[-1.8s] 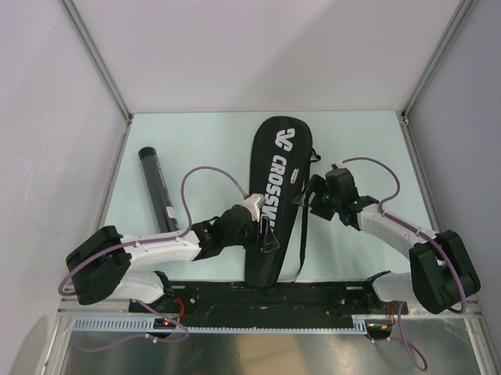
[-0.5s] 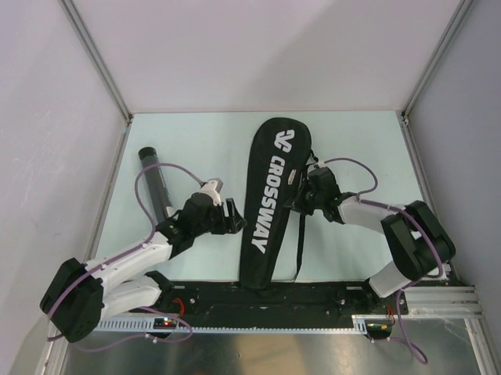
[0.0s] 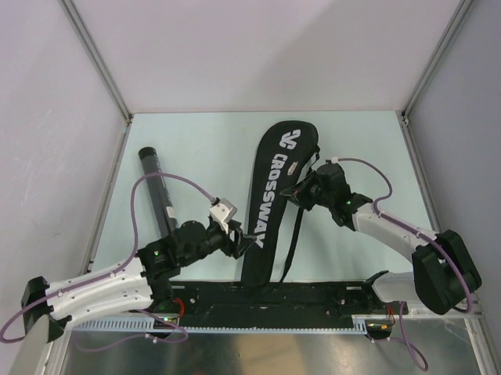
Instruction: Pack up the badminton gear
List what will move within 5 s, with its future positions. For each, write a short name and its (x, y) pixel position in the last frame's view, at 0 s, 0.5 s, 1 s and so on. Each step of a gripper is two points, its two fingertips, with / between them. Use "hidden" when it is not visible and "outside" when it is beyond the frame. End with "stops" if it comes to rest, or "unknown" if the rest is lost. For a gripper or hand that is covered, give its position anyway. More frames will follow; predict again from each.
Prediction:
black Crossway racket bag: (277, 191) (289, 183) (293, 180) (294, 177) (292, 172) (285, 174) (283, 175) (283, 177) (285, 180) (285, 180) (281, 181)
robot's left gripper: (242, 224)/(256, 237) (248, 250)/(258, 271) (244, 248)/(256, 272) (250, 245)/(258, 261) (242, 241)/(242, 241) (232, 241)/(232, 241) (226, 241)/(226, 241) (225, 239)/(225, 239) (232, 245)/(232, 245) (237, 250)/(237, 250) (228, 245)/(228, 245)
robot's right gripper: (283, 193)/(283, 193) (292, 184)/(292, 184) (297, 180)/(297, 180) (297, 178)/(297, 178) (298, 176)/(305, 182) (326, 166)/(336, 167) (307, 181)/(320, 188) (307, 192)/(308, 193) (316, 136)/(316, 136) (307, 119)/(307, 121) (325, 135)/(337, 143)

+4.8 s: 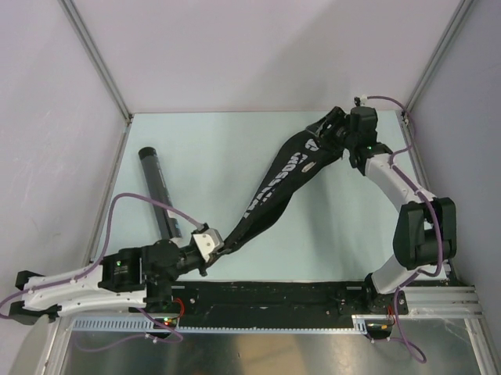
black Crossway racket bag: (283, 180) (276, 182) (271, 183) (272, 183) (273, 183) (277, 181) (282, 179) (297, 168) (304, 161) stops
robot's left gripper: (231, 247)/(231, 247) (225, 241)/(225, 241) (218, 237)/(218, 237) (217, 236)/(217, 236) (219, 236)/(219, 236) (224, 235)/(224, 235) (229, 231)/(229, 231) (247, 227)/(247, 227) (255, 224)/(255, 224) (239, 212)/(252, 227) (244, 219)/(256, 235)
robot's right gripper: (309, 128)/(318, 137) (353, 140)/(365, 145) (338, 162)/(348, 158) (327, 160)/(336, 154) (337, 153)/(337, 153) (330, 161)/(330, 161) (307, 171)/(307, 171) (279, 206)/(279, 206) (259, 235)/(259, 235) (259, 226)/(259, 226) (266, 221)/(266, 221)

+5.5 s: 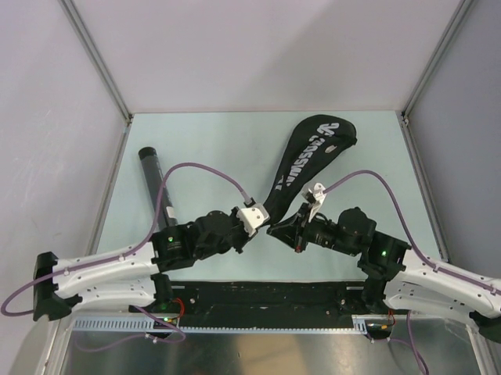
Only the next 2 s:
black Crossway racket bag: (309, 158) (319, 160) (322, 171) stops
robot's left gripper: (259, 225)/(259, 225) (256, 214)/(273, 235) (234, 196)/(257, 217) (204, 188)/(231, 205) (190, 186)/(218, 199)
robot's right gripper: (267, 230)/(267, 230) (293, 232)/(293, 232) (311, 241)/(332, 244) (336, 206)/(362, 209) (345, 207)/(370, 208)

